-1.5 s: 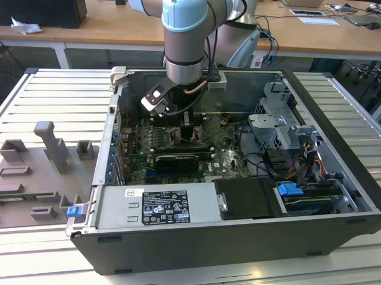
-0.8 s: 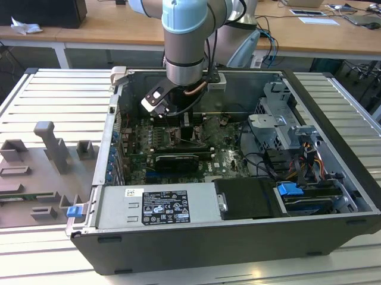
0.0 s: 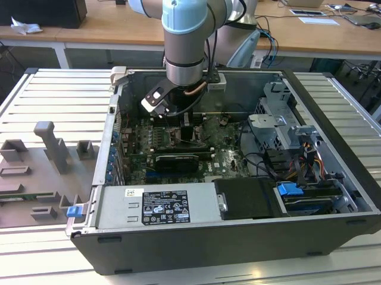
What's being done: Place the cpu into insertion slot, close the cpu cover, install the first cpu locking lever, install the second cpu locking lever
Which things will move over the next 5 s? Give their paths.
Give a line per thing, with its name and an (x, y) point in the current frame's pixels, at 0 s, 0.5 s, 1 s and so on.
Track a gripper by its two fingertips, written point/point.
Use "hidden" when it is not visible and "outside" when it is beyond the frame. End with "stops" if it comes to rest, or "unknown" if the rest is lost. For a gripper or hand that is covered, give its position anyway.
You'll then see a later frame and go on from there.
gripper: (188, 153)/(186, 140) (188, 154)/(186, 138) (188, 154)/(186, 137) (187, 148)/(186, 141) (187, 144)/(187, 143) (187, 143)/(187, 143) (187, 143)/(187, 143) (187, 143)/(187, 143) (190, 142)/(190, 142) (190, 142)/(190, 141) (190, 139)/(190, 139)

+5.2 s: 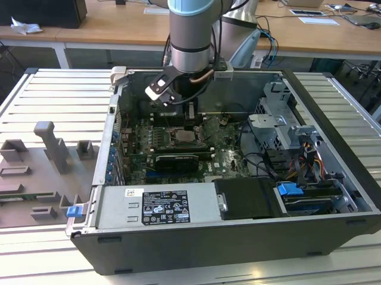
gripper: (191, 139)/(191, 139) (192, 134)/(192, 134) (193, 125)/(193, 125) (194, 125)/(194, 124) (196, 125)/(196, 124) (199, 124)/(199, 124) (201, 124)/(201, 124) (205, 124)/(204, 124) (207, 124)/(207, 124) (209, 124)/(209, 124) (211, 124)/(211, 124)

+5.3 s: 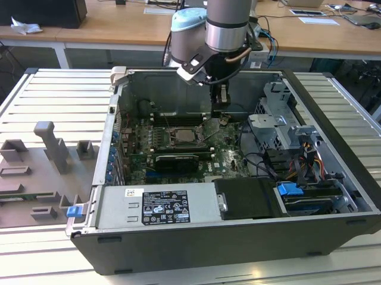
gripper: (217, 125)/(217, 124) (222, 126)/(222, 126) (224, 126)/(224, 126) (227, 126)/(227, 126) (230, 128)/(230, 128) (230, 131)/(230, 131) (230, 132)/(230, 132) (230, 132)/(230, 132) (229, 132)/(229, 131) (226, 131)/(226, 131) (223, 131)/(223, 131)

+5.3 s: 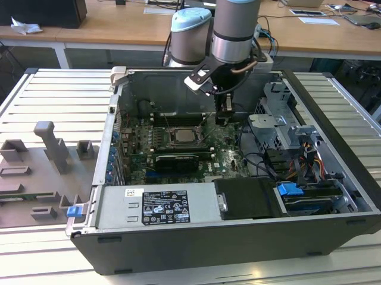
metal CPU socket cover: (206, 126) (204, 126) (203, 126) (201, 126) (200, 125) (196, 126) (191, 128) (187, 134) stops
gripper: (223, 131)/(223, 131) (222, 132)/(222, 131) (218, 132)/(218, 132) (215, 132)/(215, 132) (213, 132)/(213, 132) (210, 132)/(210, 132) (207, 132)/(207, 132) (202, 133)/(202, 133) (197, 135)/(197, 135) (193, 136)/(193, 136) (191, 137)/(191, 136)

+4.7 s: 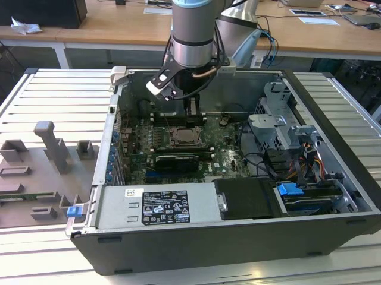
gripper: (192, 136)/(192, 136) (189, 137)/(189, 137) (187, 137)/(187, 137) (186, 136)/(186, 136) (186, 135)/(186, 135) (187, 132)/(187, 132) (187, 128)/(187, 128) stops

